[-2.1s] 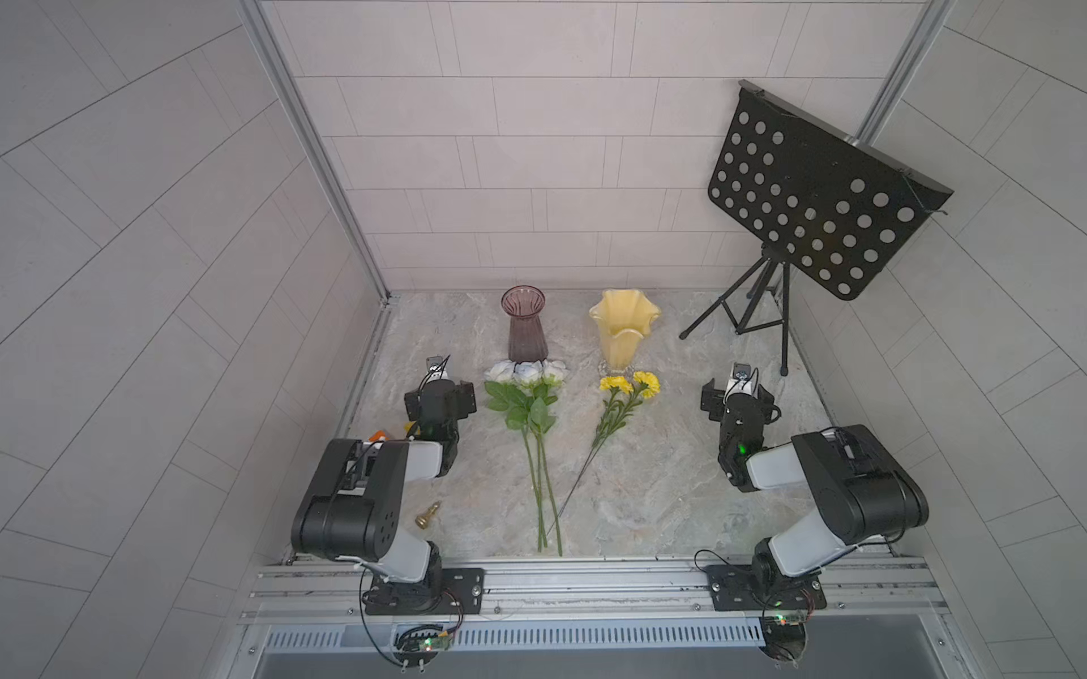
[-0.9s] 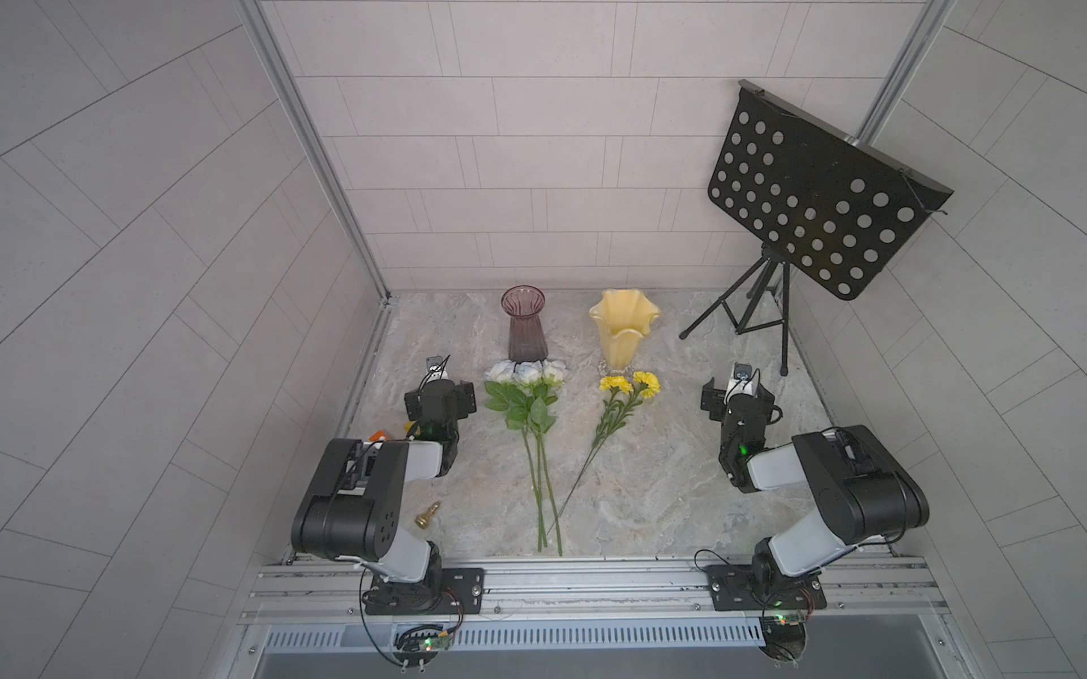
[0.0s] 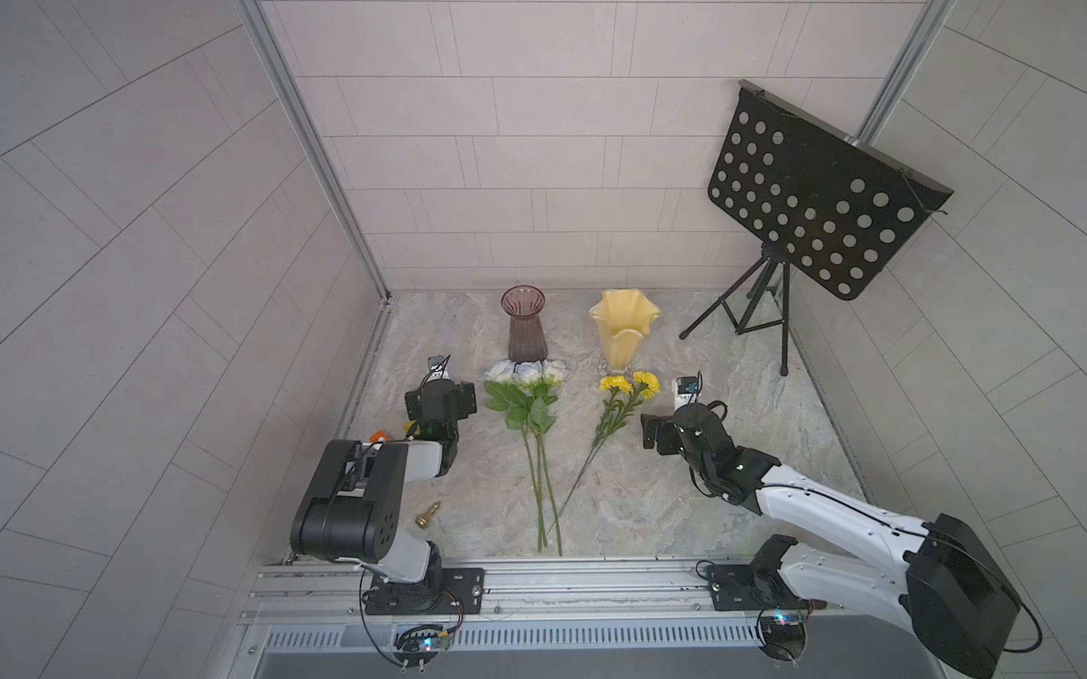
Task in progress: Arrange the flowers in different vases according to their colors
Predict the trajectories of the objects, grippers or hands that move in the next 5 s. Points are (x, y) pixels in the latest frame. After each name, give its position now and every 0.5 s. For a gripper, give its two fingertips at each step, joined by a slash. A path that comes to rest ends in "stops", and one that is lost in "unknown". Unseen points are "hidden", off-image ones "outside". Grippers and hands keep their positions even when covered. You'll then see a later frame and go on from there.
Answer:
yellow carnation: (610, 435) (610, 435) (610, 435) (610, 435) (610, 435) (610, 435) (612, 436) (621, 440) (628, 441) (639, 428) (655, 371)
left gripper: (409, 392)/(469, 382) (421, 403)/(475, 393) (433, 413)/(482, 404) (443, 412)/(491, 407) (444, 412)/(493, 407) (445, 411)/(494, 407) (445, 411)/(494, 407) (445, 411)/(494, 407) (459, 407)/(505, 406) (492, 410)/(534, 414) (510, 416)/(554, 421)
right gripper: (644, 418)/(693, 414) (632, 431)/(673, 431) (620, 444)/(654, 447) (598, 450)/(625, 458) (595, 448)/(618, 457) (592, 446)/(611, 456) (596, 449)/(607, 454) (612, 452)/(619, 454) (621, 452)/(628, 453) (634, 439)/(640, 440) (650, 388)/(658, 388)

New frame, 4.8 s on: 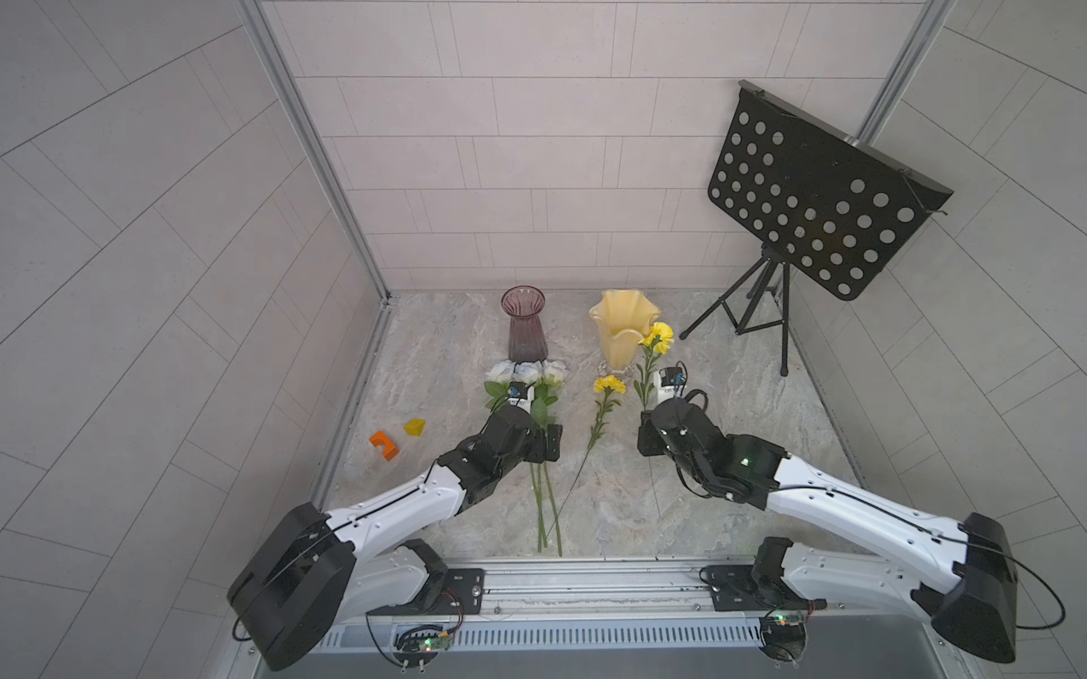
yellow carnation: (650, 412) (662, 309) (652, 221) (632, 232) (627, 270) (613, 280) (605, 285) stops
yellow carnation: (589, 443) (589, 443) (589, 443) (589, 443) (589, 443) (589, 443) (589, 443) (589, 443) (589, 443) (601, 450) (612, 452)
left gripper: (516, 418)/(557, 424) (501, 412)/(549, 416) (493, 411)/(540, 414) (493, 414)/(540, 418) (489, 415)/(537, 418) (464, 412)/(512, 410) (449, 412)/(498, 407) (454, 411)/(505, 407) (455, 411)/(506, 409) (487, 417)/(535, 422) (518, 422)/(562, 430)
right gripper: (647, 424)/(654, 424) (656, 333)/(664, 333) (640, 255)/(649, 255) (622, 264)/(628, 264) (621, 308)/(630, 308) (615, 361)/(637, 360) (595, 446)/(622, 449) (577, 462)/(599, 467) (573, 465)/(587, 468) (599, 469)/(606, 470) (612, 469)/(619, 469)

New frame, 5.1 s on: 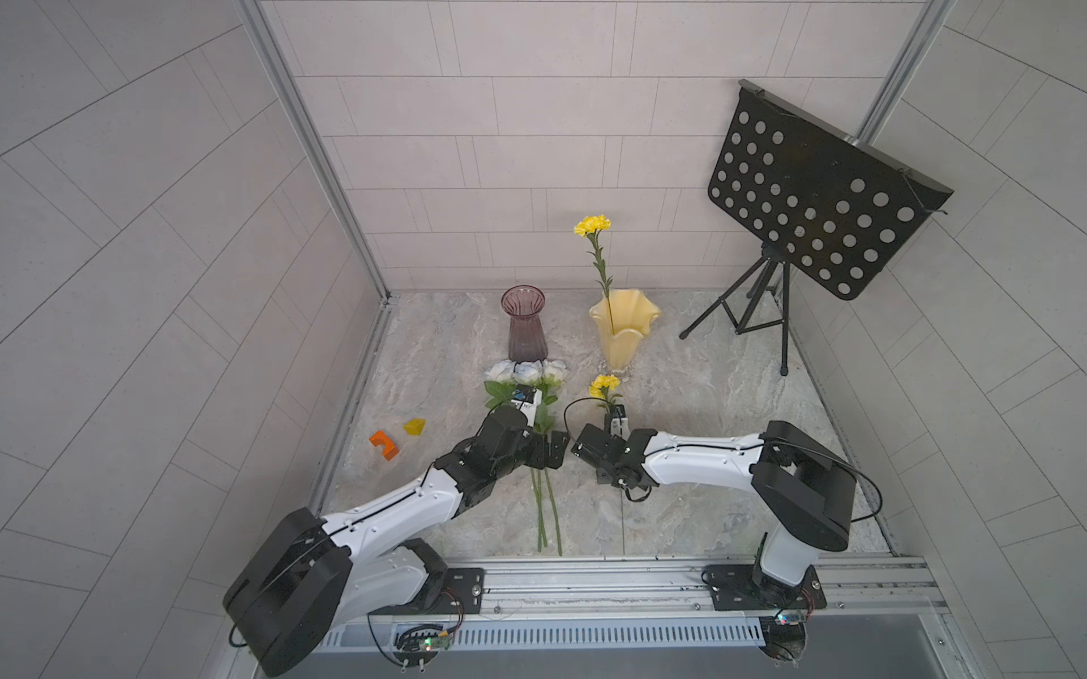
yellow carnation: (613, 452) (613, 452) (610, 445) (608, 400) (652, 289) (661, 217) (626, 240) (621, 266) (620, 283) stops
left gripper: (521, 423)/(566, 431) (521, 421)/(566, 429) (481, 412)/(528, 412) (476, 420)/(525, 420) (513, 423)/(558, 429) (519, 415)/(564, 421) (510, 412)/(558, 416) (494, 410)/(544, 412) (446, 415)/(495, 407) (420, 427)/(466, 410) (421, 426)/(469, 409)
right gripper: (613, 469)/(620, 469) (613, 469)/(620, 469) (613, 462)/(620, 462) (615, 424)/(622, 422) (648, 315)/(656, 314) (649, 251)/(657, 251) (623, 270)/(629, 270) (621, 291)/(635, 290) (606, 340)/(640, 335) (561, 443)/(586, 436) (536, 467)/(558, 462)

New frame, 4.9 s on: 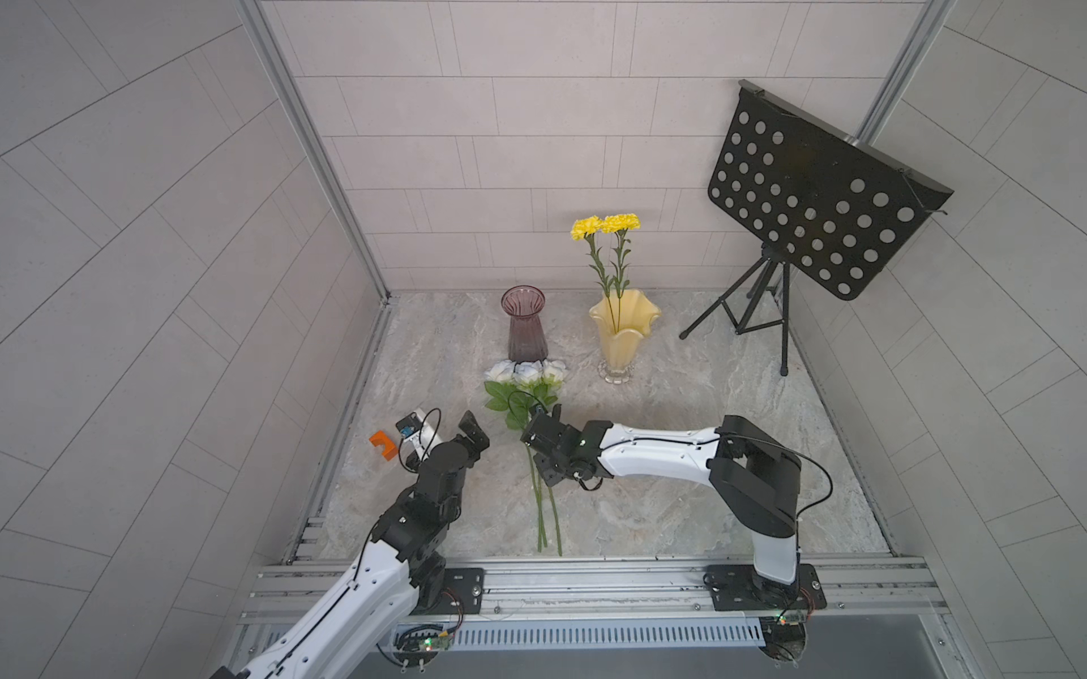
bluish white rose: (538, 443) (538, 443) (543, 441) (559, 436) (581, 377) (633, 293) (627, 249) (563, 219) (508, 185) (502, 228) (504, 265)
left gripper: (421, 426)/(469, 409) (423, 426)/(470, 409) (423, 426)/(470, 409) (430, 424)/(479, 414) (457, 418)/(508, 412) (525, 425)/(566, 431) (537, 422)/(578, 428) (483, 412)/(532, 408) (445, 416)/(503, 401) stops
right gripper: (535, 467)/(559, 462) (540, 469)/(550, 467) (549, 462)/(555, 460) (569, 457)/(576, 453) (594, 407)/(601, 404) (633, 330)/(641, 329) (624, 293)/(633, 293) (567, 258)/(575, 258) (513, 222)/(521, 222) (509, 261)/(518, 261) (506, 281)/(529, 278)

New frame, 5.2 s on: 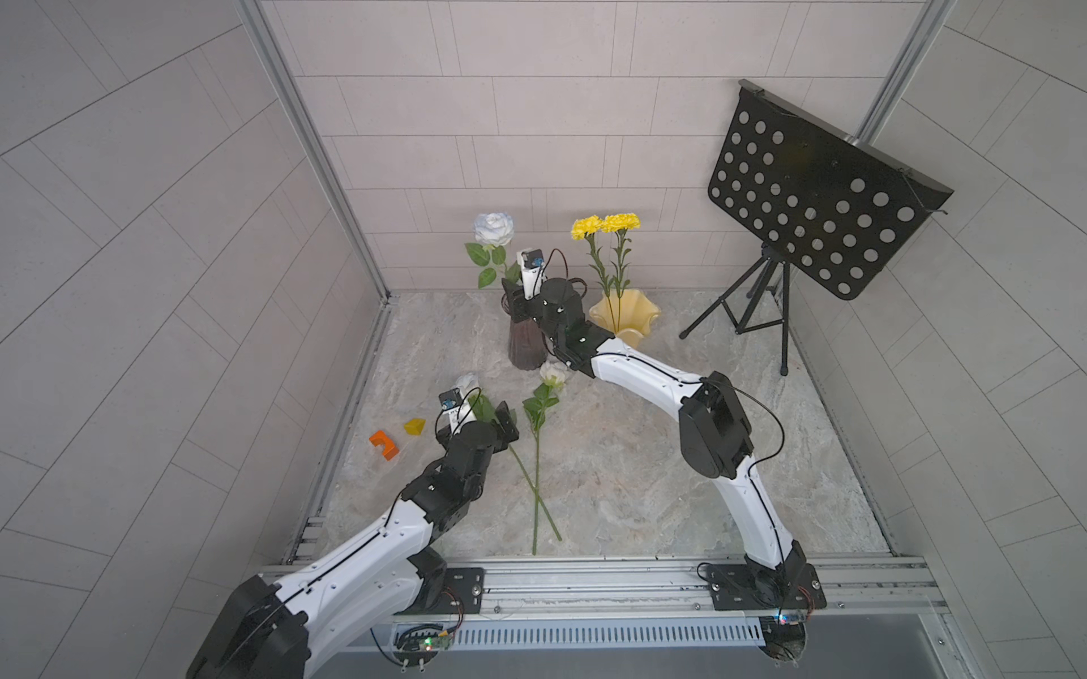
white rose: (540, 443) (540, 443) (540, 443) (540, 443) (541, 443) (545, 442) (554, 438) (562, 435) (568, 399) (569, 306) (544, 203)
left gripper: (445, 416)/(503, 401) (425, 419)/(477, 402) (419, 426)/(469, 408) (422, 426)/(471, 409) (425, 424)/(475, 409) (432, 421)/(483, 411) (447, 414)/(495, 409) (438, 415)/(488, 405) (432, 420)/(481, 407) (451, 417)/(499, 409) (494, 419)/(543, 420)
right gripper: (504, 283)/(540, 278) (523, 300)/(566, 290) (550, 433)/(580, 425) (541, 463)/(566, 456) (533, 460)/(554, 456) (540, 460)/(549, 459) (555, 455)/(562, 454) (564, 452)/(571, 450) (571, 422)/(578, 420) (570, 345)/(579, 344) (537, 245)/(545, 245)

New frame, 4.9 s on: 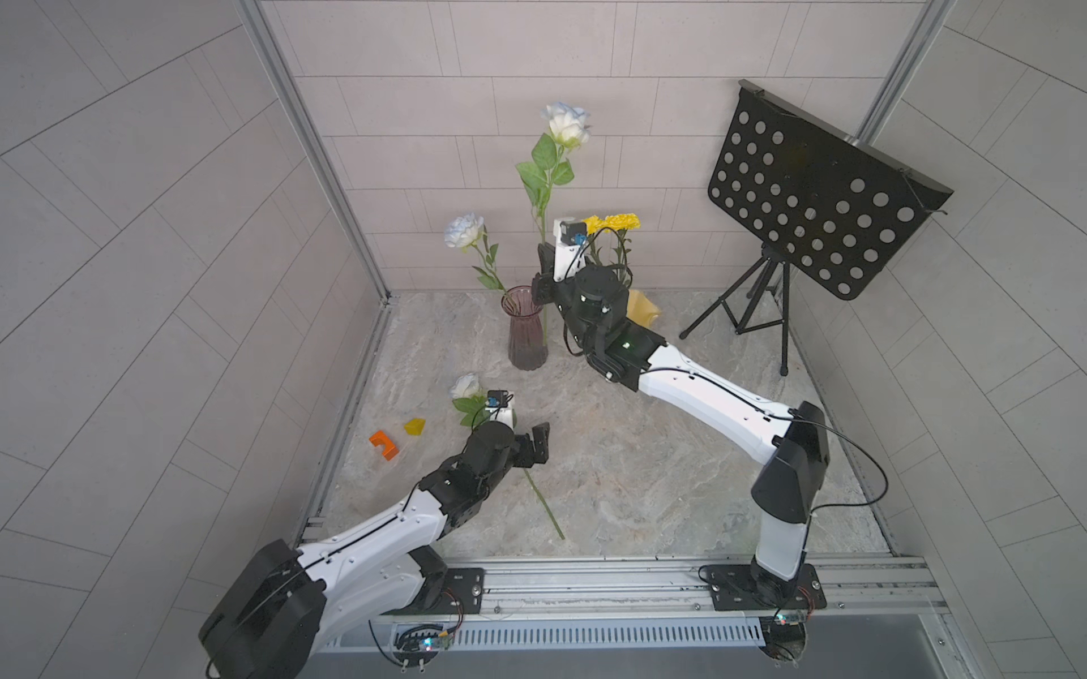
white rose: (549, 207) (523, 188) (513, 231) (515, 256) (525, 275) stops
white rose: (508, 446) (508, 446) (508, 446) (508, 446) (508, 446) (508, 446) (508, 446) (508, 446) (509, 446) (517, 437) (527, 418)
left gripper: (501, 419)/(547, 423) (465, 416)/(527, 409) (461, 418)/(523, 411) (456, 420)/(519, 409) (440, 424)/(501, 404) (410, 433)/(459, 407) (406, 442)/(451, 412) stops
right gripper: (542, 251)/(550, 251) (516, 222)/(525, 222) (513, 261)/(521, 261) (515, 275)/(530, 274) (525, 277)/(567, 270) (539, 355)/(580, 343) (526, 454)/(553, 442) (506, 463)/(532, 453) (518, 463)/(526, 458) (531, 454)/(538, 448) (543, 436)/(550, 431)

